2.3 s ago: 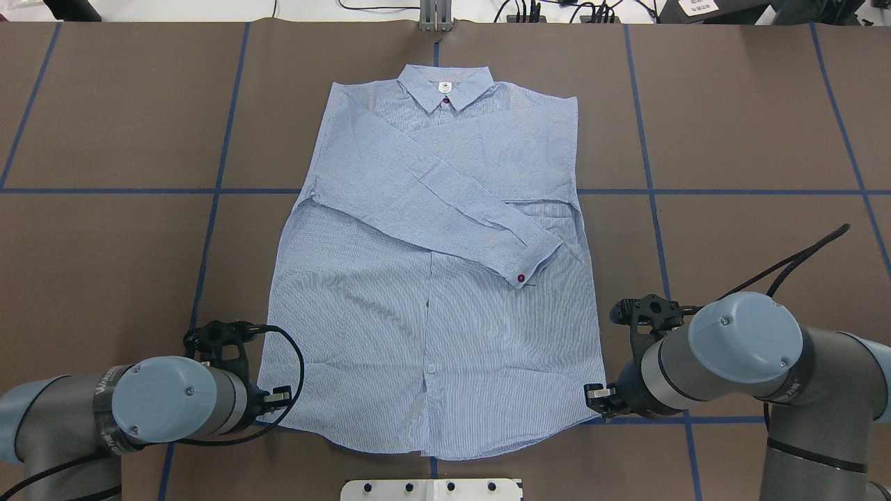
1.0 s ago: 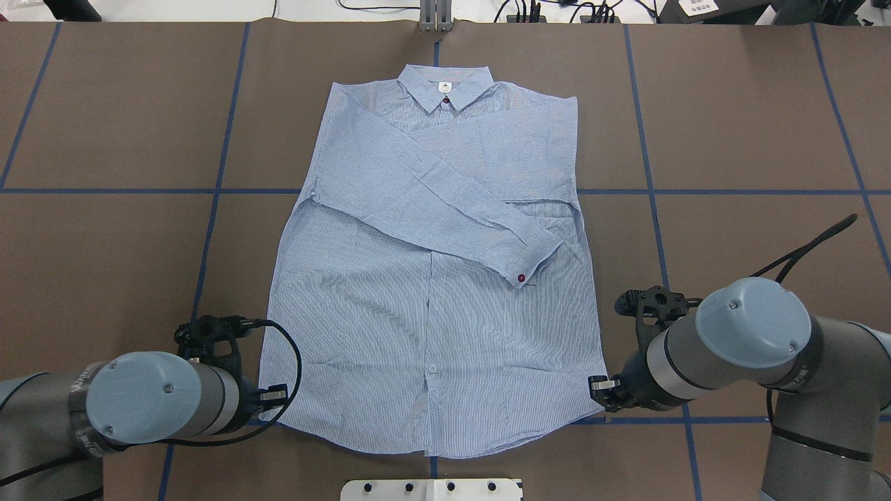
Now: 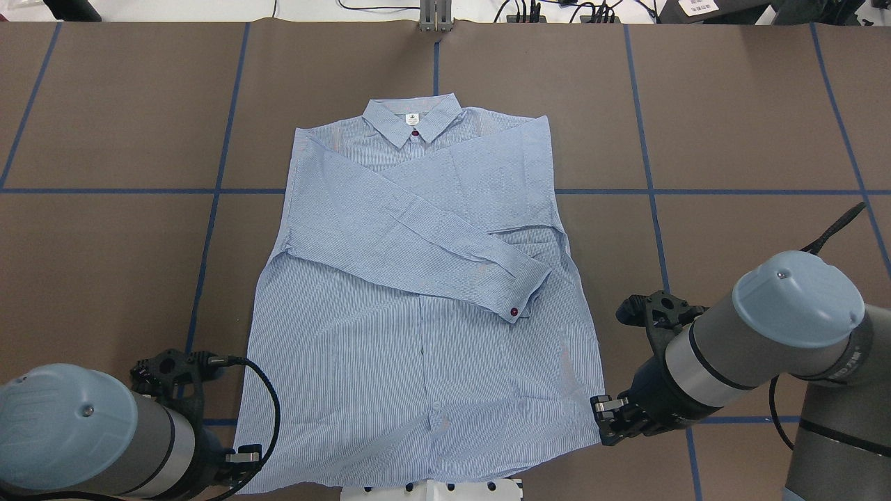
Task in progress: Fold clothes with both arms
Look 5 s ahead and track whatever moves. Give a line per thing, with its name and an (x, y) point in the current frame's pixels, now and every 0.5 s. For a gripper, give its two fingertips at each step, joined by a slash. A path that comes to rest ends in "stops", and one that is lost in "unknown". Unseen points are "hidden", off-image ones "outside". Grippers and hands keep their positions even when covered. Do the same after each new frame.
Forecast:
light blue striped shirt: (422, 305) (420, 300) (420, 266) (419, 231) (422, 225) (419, 216) (419, 209) (420, 207) (420, 202) (419, 195) (418, 192)
robot's left gripper: (233, 474)/(234, 474) (237, 452)/(238, 452) (242, 341)/(243, 341) (219, 286)/(220, 286) (234, 256)/(235, 256) (226, 203)/(227, 203) (232, 167)/(233, 167) (249, 158)/(250, 158) (258, 146)/(259, 146) (249, 134)/(249, 134) (247, 134)/(248, 134)
robot's right gripper: (604, 437)/(605, 437) (605, 385)/(607, 385) (595, 327)/(596, 328) (597, 279)/(598, 280) (598, 225)/(599, 226) (600, 191)/(601, 192) (597, 154)/(598, 155) (578, 126)/(579, 126) (564, 112)/(565, 113) (572, 103)/(573, 103) (576, 102)/(577, 102)

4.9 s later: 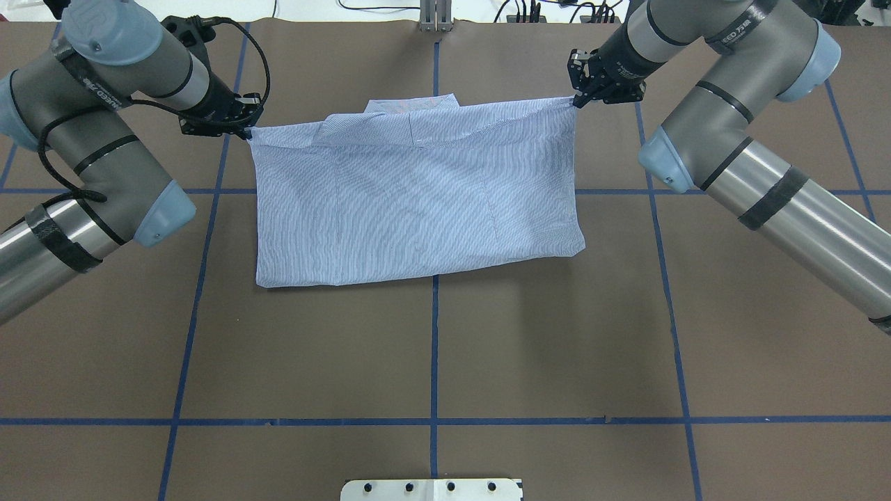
light blue striped shirt: (418, 192) (418, 193) (418, 195) (420, 196) (422, 196) (422, 196) (422, 196) (422, 196) (422, 196) (428, 201) (466, 226)
robot's left gripper: (247, 135)/(248, 135) (251, 132)/(252, 132) (255, 129)/(256, 129) (239, 130)/(268, 122) (210, 116)/(260, 101) (201, 112)/(252, 96) stops
robot's right gripper: (576, 102)/(577, 103) (571, 99)/(572, 99) (566, 98)/(567, 99) (563, 97)/(578, 104) (548, 89)/(593, 110) (541, 150)/(588, 168) (554, 221)/(602, 235) (551, 250)/(597, 261) (560, 256)/(583, 261) (573, 262)/(574, 262) (618, 297)/(619, 297)

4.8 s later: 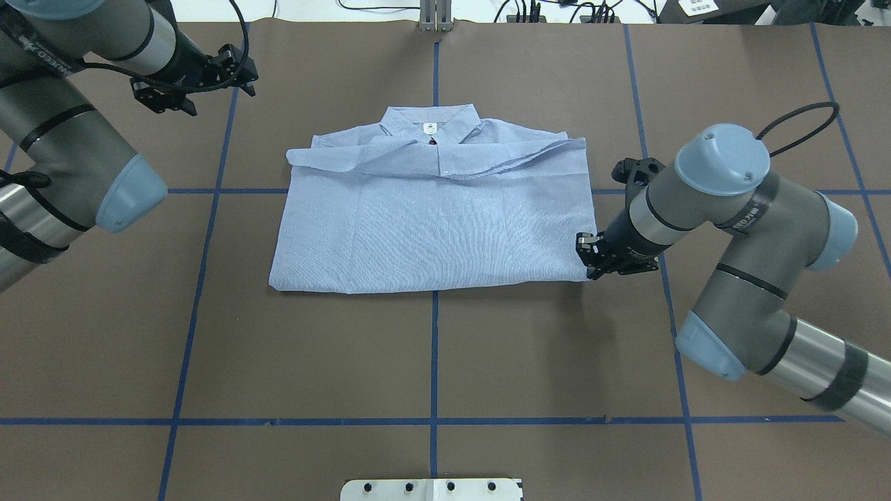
light blue striped shirt: (436, 206) (500, 266) (552, 338) (560, 359) stops
robot's left gripper: (197, 109)/(251, 92) (201, 107)/(255, 90) (209, 113)/(263, 96) (234, 139)/(288, 123) (296, 228)/(349, 210) (360, 322)/(410, 299) (361, 339)/(408, 317) (355, 340)/(400, 319) (356, 346)/(398, 327) (363, 345)/(394, 330) (380, 339)/(382, 338)
robot's right gripper: (592, 276)/(593, 276) (664, 356)/(665, 356) (690, 491)/(691, 491) outside (620, 333)/(676, 362) (617, 246)/(672, 272) (599, 220)/(654, 237) stops

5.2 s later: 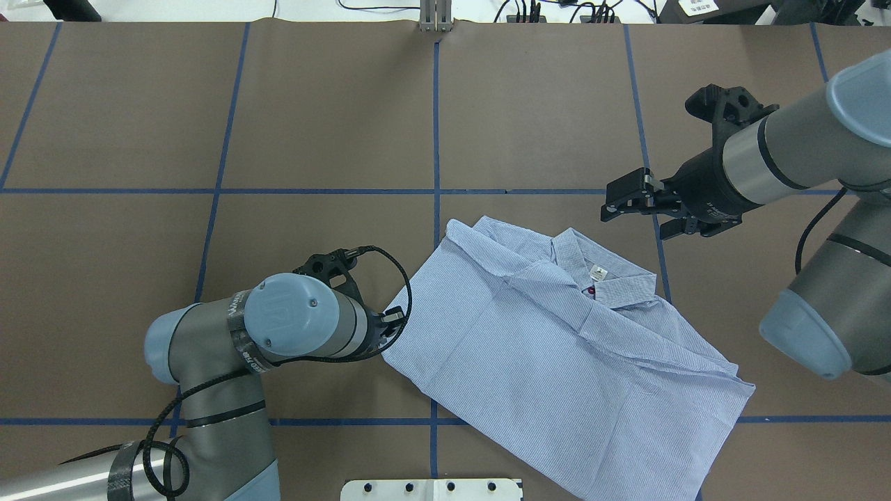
light blue striped shirt: (560, 359) (539, 349) (506, 312) (486, 283) (477, 265) (475, 259) (474, 255) (471, 248) stops
robot's left gripper: (380, 337)/(381, 336) (367, 286)/(369, 285) (355, 200)/(356, 199) (372, 150)/(373, 150) (381, 125)/(382, 125) (383, 121)/(384, 120) (390, 115)/(391, 115) (394, 105)/(395, 105) (378, 82)/(399, 74) (326, 103)/(370, 86) (275, 137)/(327, 120)
robot's right gripper: (603, 216)/(658, 233) (604, 215)/(658, 231) (604, 212)/(658, 228) (604, 212)/(658, 229) (602, 212)/(656, 229) (601, 211)/(655, 227) (601, 209)/(655, 225) (596, 206)/(650, 221) (584, 204)/(638, 217) (532, 200)/(586, 208) (505, 224)/(557, 219)

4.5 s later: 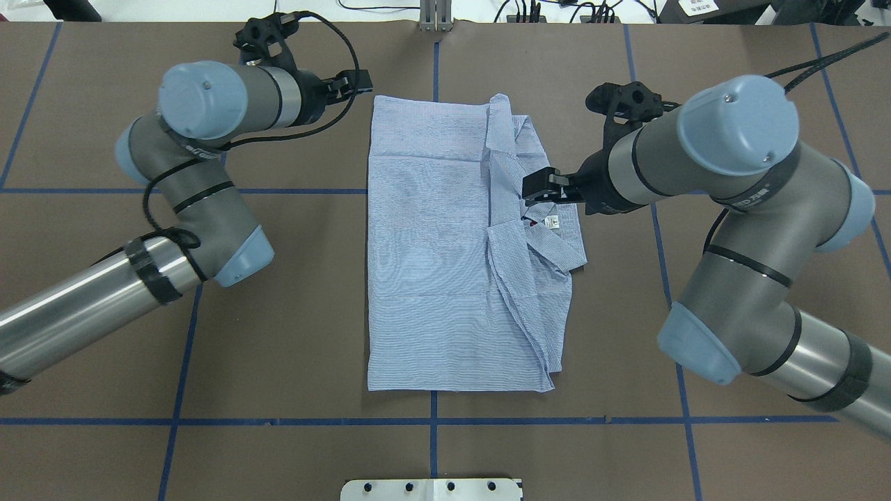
robot's left gripper: (324, 104)/(368, 87) (274, 138)/(327, 121) (263, 152)/(317, 136) (264, 155)/(318, 138) (266, 156)/(319, 139) (269, 155)/(323, 138) (271, 155)/(325, 138) (276, 156)/(330, 137) (284, 153)/(338, 134) stops
robot's right gripper: (530, 201)/(585, 208) (504, 225)/(556, 219) (480, 240)/(529, 227) (485, 253)/(532, 238) (488, 260)/(534, 243) (497, 254)/(542, 236) (512, 241)/(557, 223) (540, 229)/(586, 209) (583, 244)/(629, 224) (584, 246)/(630, 226) (547, 222)/(592, 204)

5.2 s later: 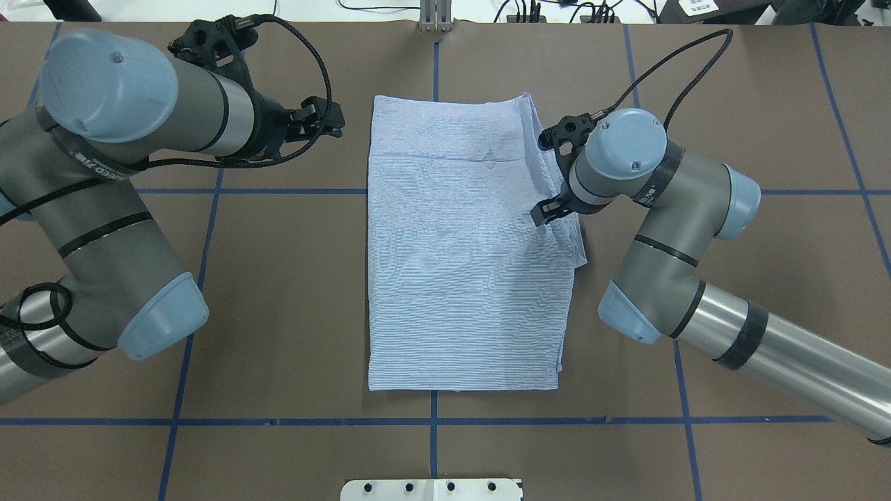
robot's left gripper: (280, 151)/(336, 131) (281, 151)/(337, 131) (284, 151)/(340, 131) (306, 215)/(360, 190) (343, 312)/(390, 283) (356, 365)/(401, 341) (364, 383)/(406, 362) (377, 384)/(406, 369) (385, 380)/(401, 373) (393, 374)/(394, 374) (393, 374)/(394, 373)
robot's right gripper: (547, 219)/(592, 200) (563, 202)/(606, 182) (573, 190)/(616, 170) (563, 202)/(610, 192) (571, 217)/(621, 215) (565, 220)/(617, 223) (563, 222)/(615, 225) (564, 222)/(616, 225) (564, 223)/(616, 226) (549, 241)/(602, 251) (525, 293)/(578, 311)

